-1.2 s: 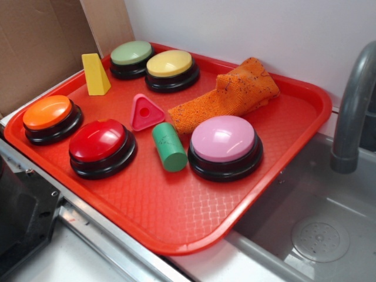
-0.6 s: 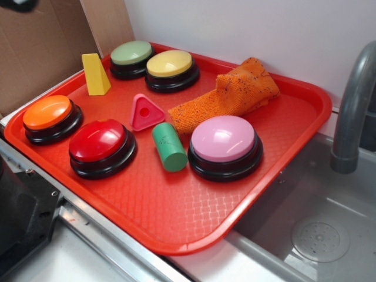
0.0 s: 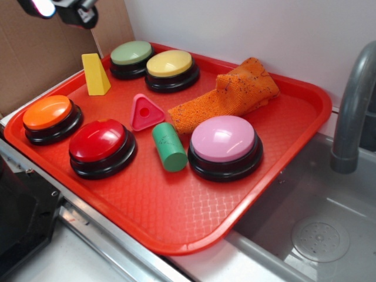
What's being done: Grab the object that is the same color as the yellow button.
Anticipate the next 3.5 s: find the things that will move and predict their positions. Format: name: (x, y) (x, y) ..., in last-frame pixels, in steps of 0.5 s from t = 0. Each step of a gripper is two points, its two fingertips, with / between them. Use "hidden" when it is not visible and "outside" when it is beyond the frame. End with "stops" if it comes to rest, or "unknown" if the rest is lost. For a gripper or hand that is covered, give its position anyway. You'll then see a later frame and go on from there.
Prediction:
yellow wedge block: (96, 76) (96, 76) (96, 76) (96, 76) (96, 76) (96, 76) (89, 61) (82, 45)
robot's right gripper: (53, 16)/(88, 23) (73, 41)/(109, 42) (76, 61)/(112, 61) (76, 70)/(112, 70) (83, 77)/(117, 77) (87, 79)/(112, 79) (80, 56)/(106, 57) (79, 47)/(103, 48)

